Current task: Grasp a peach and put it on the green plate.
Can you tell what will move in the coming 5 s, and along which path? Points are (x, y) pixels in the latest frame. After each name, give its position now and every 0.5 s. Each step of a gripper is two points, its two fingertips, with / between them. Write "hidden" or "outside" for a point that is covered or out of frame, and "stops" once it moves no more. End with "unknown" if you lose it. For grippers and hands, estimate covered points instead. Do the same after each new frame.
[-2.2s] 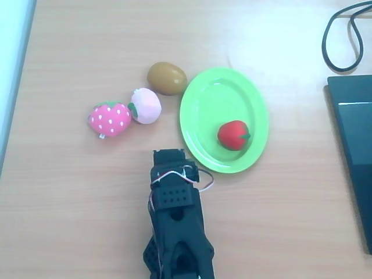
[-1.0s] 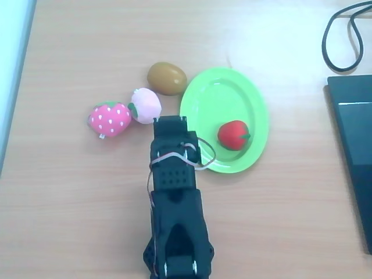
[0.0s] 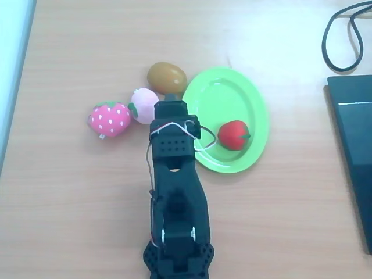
pale pink plush peach: (145, 106) (145, 106) (145, 106) (145, 106) (145, 106) (145, 106) (145, 106) (146, 106) (146, 105) (145, 98) (145, 95)
black robot gripper: (170, 95)/(171, 108) (166, 89)/(168, 110) (162, 83)/(165, 113) (156, 85)/(161, 116) (153, 84)/(158, 116) (151, 87)/(156, 118) (149, 89)/(154, 120) (148, 93)/(153, 120) (149, 94)/(153, 116) (150, 88)/(154, 110) (164, 83)/(167, 105)

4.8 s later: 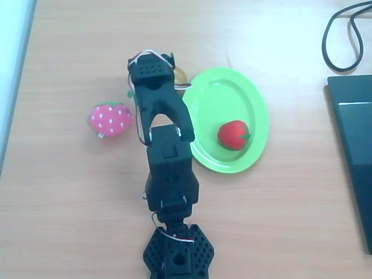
pale pink plush peach: (145, 95) hidden hidden hidden hidden hidden (229, 97) stops
black robot gripper: (150, 84)/(154, 106) (186, 82)/(185, 104) (215, 82)/(211, 104) (229, 86)/(222, 107) (232, 86)/(223, 109) (229, 82)/(220, 110) (219, 81)/(211, 110) (205, 84)/(200, 111) (189, 90)/(187, 115) (173, 96)/(173, 118) (169, 125)/(171, 143)

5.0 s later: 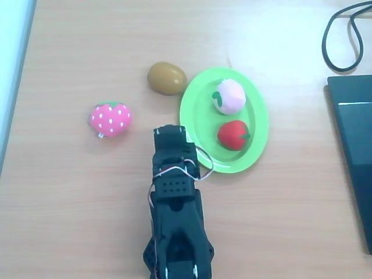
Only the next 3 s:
black robot gripper: (169, 125)/(171, 143) (167, 117)/(168, 128) (170, 145)/(171, 151) (172, 157)/(172, 162) (173, 169)/(173, 173) stops

